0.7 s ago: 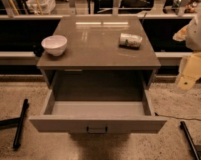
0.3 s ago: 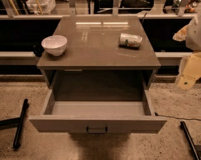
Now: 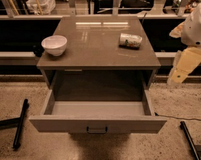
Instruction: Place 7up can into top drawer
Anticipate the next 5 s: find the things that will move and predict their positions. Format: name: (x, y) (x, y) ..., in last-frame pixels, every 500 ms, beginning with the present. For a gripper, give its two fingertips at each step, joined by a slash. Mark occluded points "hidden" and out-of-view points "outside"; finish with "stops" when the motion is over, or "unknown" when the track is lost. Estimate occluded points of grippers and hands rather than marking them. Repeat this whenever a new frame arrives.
robot gripper: (172, 84)/(171, 77) (154, 75)/(155, 68) (147, 71)/(148, 64) (143, 68)/(145, 61) (136, 59)/(138, 52) (129, 50)/(131, 43) (124, 45)/(126, 38) (121, 44)/(124, 37) (121, 44)/(124, 37) (121, 45)/(123, 38) (121, 46)/(123, 39)

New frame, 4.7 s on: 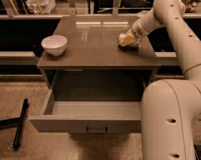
7up can: (129, 41) (130, 43) (130, 45) (128, 50) (122, 63) (118, 79) (117, 87) (117, 93) (115, 95) (113, 95) (112, 93)
robot gripper: (121, 45)/(123, 38) (121, 47)/(123, 40) (120, 49)/(122, 41) (118, 55)/(120, 46) (111, 68)/(113, 59) (107, 84)/(109, 75) (107, 92)/(109, 83) (107, 98)/(109, 90) (106, 99)/(108, 92) (104, 98)/(107, 91) (103, 95)/(106, 89)

